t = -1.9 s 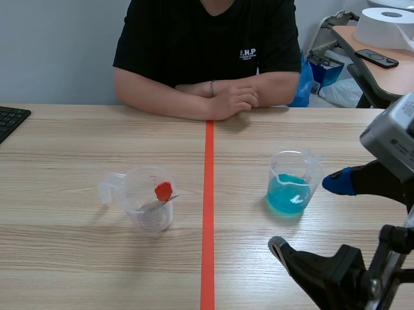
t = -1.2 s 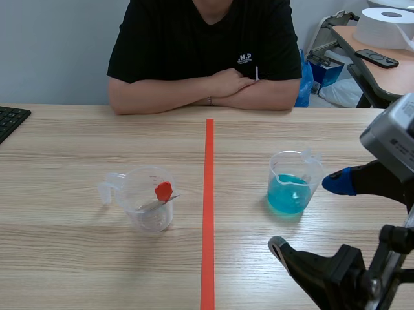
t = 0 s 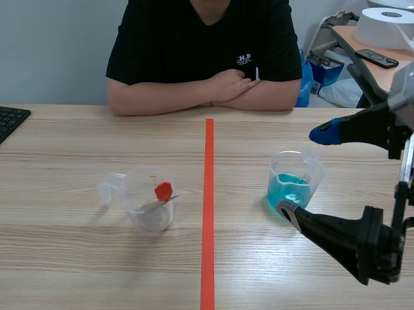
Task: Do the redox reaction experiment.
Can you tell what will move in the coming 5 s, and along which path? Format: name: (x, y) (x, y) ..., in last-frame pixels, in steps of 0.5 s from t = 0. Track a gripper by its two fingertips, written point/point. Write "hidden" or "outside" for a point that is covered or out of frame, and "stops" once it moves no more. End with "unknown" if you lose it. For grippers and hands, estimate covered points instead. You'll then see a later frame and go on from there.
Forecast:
metal strip with red handle: (158, 202) (158, 202) (158, 202) (158, 196) (158, 190) (158, 183) (161, 154) (179, 112) (237, 103) (295, 94) (317, 94)
robot's right gripper: (284, 205)/(313, 140) (227, 209)/(248, 145) (162, 224)/(179, 156) (155, 196)/(165, 159) (155, 173)/(155, 171) (148, 160)/(149, 158) (142, 117)/(142, 115) (155, 44)/(156, 43) outside (316, 7)/(316, 6) (329, 22)/(329, 22)

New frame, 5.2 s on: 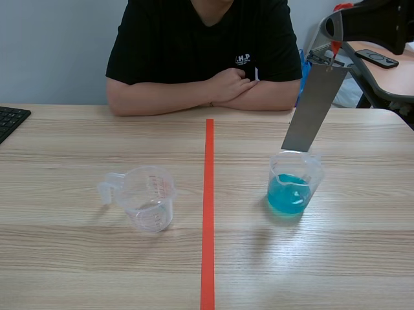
metal strip with red handle: (316, 96) (318, 99) (318, 99) (318, 100) (318, 100) (318, 100) (318, 100) (318, 100) (318, 100) (318, 100) (315, 113)
robot's left gripper: outside outside outside (112, 150)/(112, 150) (218, 141)/(218, 141) (246, 152)/(246, 152) (279, 141)/(279, 141) (277, 142)/(277, 142) (277, 140)/(277, 140) (229, 137)/(229, 137) (61, 137)/(61, 137)
robot's right gripper: (326, 24)/(327, 23) (326, 27)/(327, 27) (326, 28)/(327, 27) (326, 28)/(327, 27) (326, 28)/(327, 28) (326, 28)/(327, 28) (326, 28)/(327, 28) (326, 28)/(327, 28) (326, 28)/(327, 28) (326, 28)/(327, 28) (322, 37)/(322, 36)

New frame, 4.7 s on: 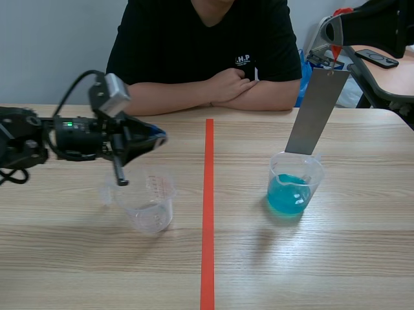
metal strip with red handle: (318, 100) (314, 122) (309, 144) (306, 157) (306, 157) (306, 158) (312, 147) (321, 128) (330, 110) (331, 99) (333, 88)
robot's left gripper: (163, 136)/(163, 136) (10, 171)/(10, 171) outside outside outside outside outside outside outside outside outside
robot's right gripper: (326, 28)/(327, 28) (312, 58)/(313, 57) (306, 103)/(306, 103) (302, 109)/(303, 109) (303, 110)/(304, 110) (303, 110)/(304, 110) (302, 111)/(303, 110) (309, 90)/(310, 89) (333, 40)/(333, 40) outside outside

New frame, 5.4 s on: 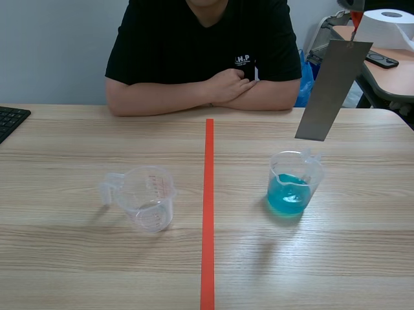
robot's left gripper: outside (94, 158)/(94, 158) (174, 123)/(174, 123) (246, 133)/(246, 133) (261, 140)/(261, 140) (262, 115)/(262, 115) (270, 121)/(270, 121) (273, 122)/(273, 122) (273, 122)/(273, 122) (238, 120)/(238, 120) (91, 146)/(91, 146)

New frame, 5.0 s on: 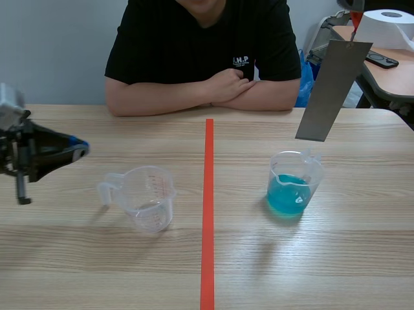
metal strip with red handle: (334, 79) (334, 79) (332, 90) (321, 114) (310, 139) (302, 154) (303, 155) (303, 155) (304, 156) (309, 146) (321, 118)
robot's left gripper: (91, 146)/(91, 146) outside outside outside outside stops
robot's right gripper: outside outside (343, 12)/(344, 11) (325, 47)/(326, 46) (309, 83)/(310, 82) (299, 108)/(299, 107) (299, 108)/(300, 108) (299, 108)/(300, 108) (299, 109)/(300, 109) (294, 104)/(295, 104) (315, 55)/(315, 54)

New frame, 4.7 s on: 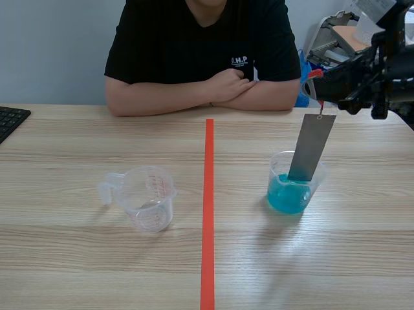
metal strip with red handle: (312, 139) (327, 105) (325, 86) (323, 78) stops
robot's left gripper: outside outside outside outside outside outside (83, 150)/(83, 150) (164, 135)/(164, 135) (231, 146)/(231, 146) (260, 138)/(260, 138) (257, 136)/(257, 136)
robot's right gripper: (305, 85)/(305, 84) (320, 40)/(321, 39) (326, 10)/(326, 9) outside stops

